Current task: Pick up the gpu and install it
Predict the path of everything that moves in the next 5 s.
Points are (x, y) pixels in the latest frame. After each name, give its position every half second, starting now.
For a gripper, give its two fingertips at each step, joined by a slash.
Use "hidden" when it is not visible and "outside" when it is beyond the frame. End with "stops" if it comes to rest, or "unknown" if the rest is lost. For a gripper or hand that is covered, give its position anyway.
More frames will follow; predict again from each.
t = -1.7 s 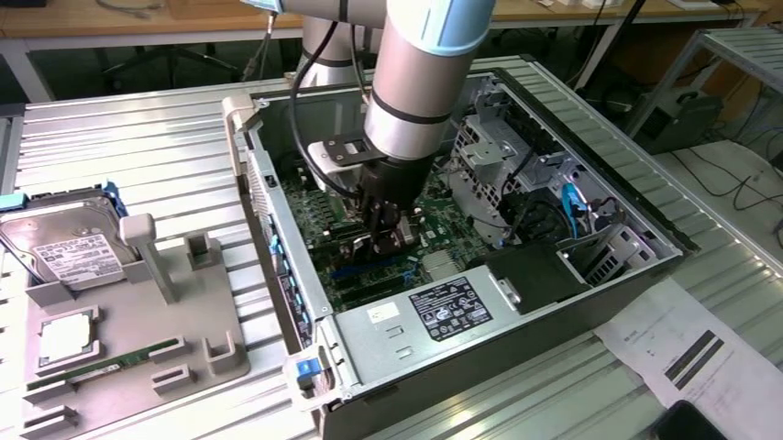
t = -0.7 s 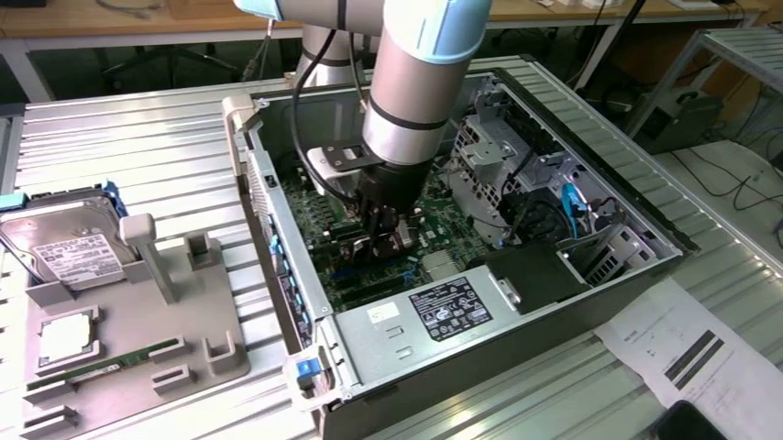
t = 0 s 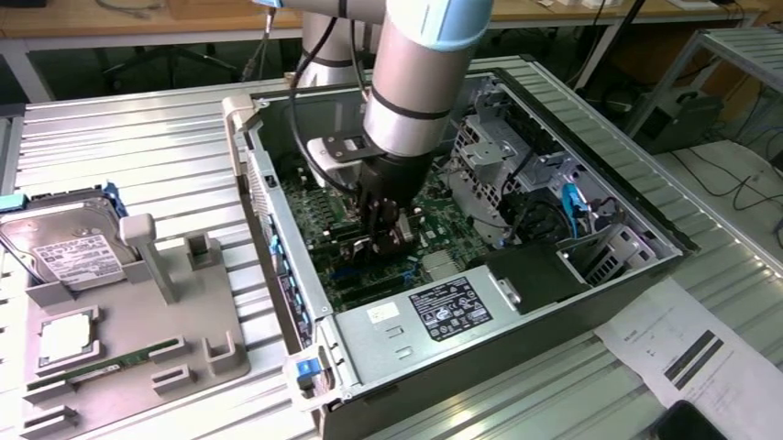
gripper: (367, 237)/(375, 252) (369, 226)/(377, 241) (370, 222)/(377, 237) (373, 228)/(374, 230) (370, 230)/(370, 230) (360, 232)/(360, 233) (345, 234)/(345, 235) (331, 235)/(331, 236) (320, 234)/(320, 234) (323, 234)/(324, 234) (336, 234)/(336, 234)

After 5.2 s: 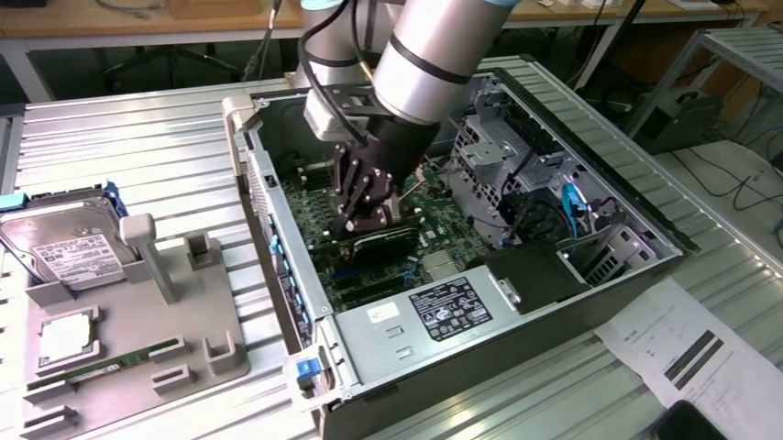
gripper: (341, 233)/(341, 234) (354, 232)/(354, 232) (366, 229)/(366, 230) (373, 228)/(373, 228) stops

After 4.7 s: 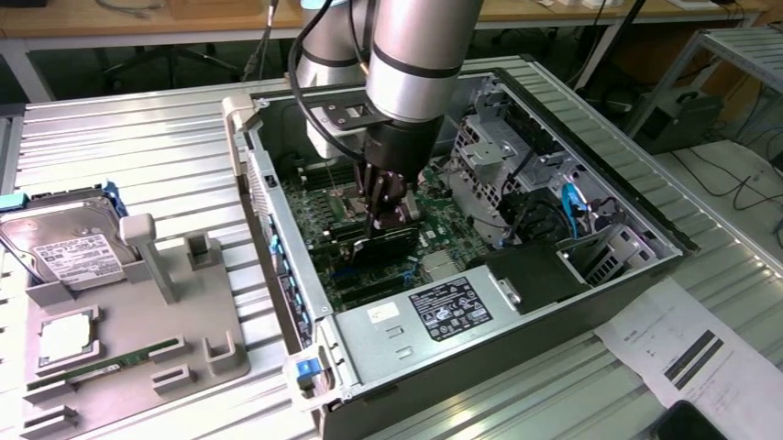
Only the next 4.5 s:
gripper: (374, 230)/(374, 231) (374, 230)/(374, 231) (374, 230)/(374, 231) (371, 231)/(371, 232) (356, 233)/(356, 234) (339, 234)/(340, 235) (323, 233)/(323, 234) (312, 232)/(312, 233) (307, 233)/(307, 234) (306, 236)/(306, 236)

